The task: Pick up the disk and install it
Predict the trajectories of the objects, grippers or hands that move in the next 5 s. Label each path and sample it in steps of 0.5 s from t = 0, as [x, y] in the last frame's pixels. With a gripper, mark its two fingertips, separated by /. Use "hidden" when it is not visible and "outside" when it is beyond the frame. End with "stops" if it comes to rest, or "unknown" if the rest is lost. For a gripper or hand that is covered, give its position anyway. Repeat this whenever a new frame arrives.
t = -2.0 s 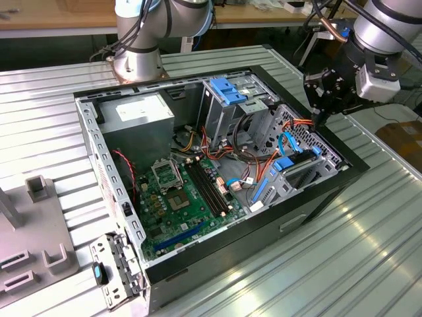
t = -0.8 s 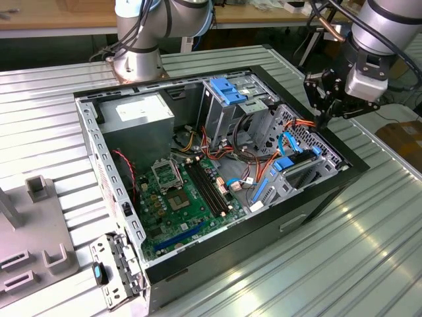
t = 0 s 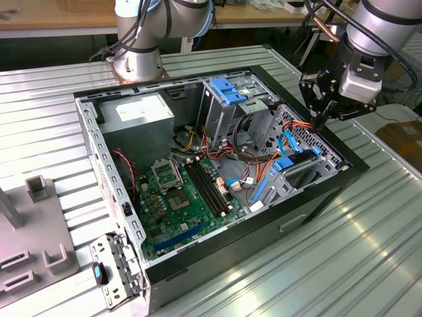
black SATA power connector: [313, 129] [312, 130] [311, 130] [312, 131] [312, 132] [312, 133] [313, 135] [313, 136] [310, 138] [308, 141] [306, 143]
gripper: [316, 124]/[319, 125] [314, 126]/[317, 127] [315, 127]/[318, 128] [315, 128]/[319, 130] [316, 129]/[319, 131] [315, 131]/[318, 133] [316, 132]/[319, 134] [317, 134]/[320, 136] [314, 134]/[317, 136] [312, 138]/[315, 140] [310, 140]/[313, 142]

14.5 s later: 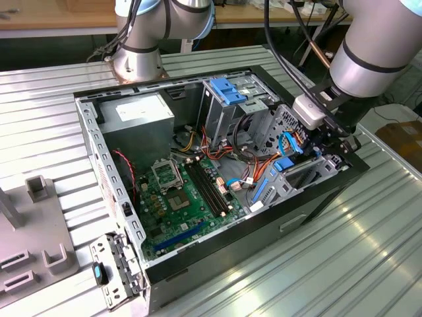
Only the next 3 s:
gripper: [309, 149]/[311, 151] [309, 151]/[311, 153] [309, 151]/[311, 153] [306, 148]/[313, 156] [309, 141]/[319, 152] [312, 137]/[322, 147] [311, 137]/[321, 148]

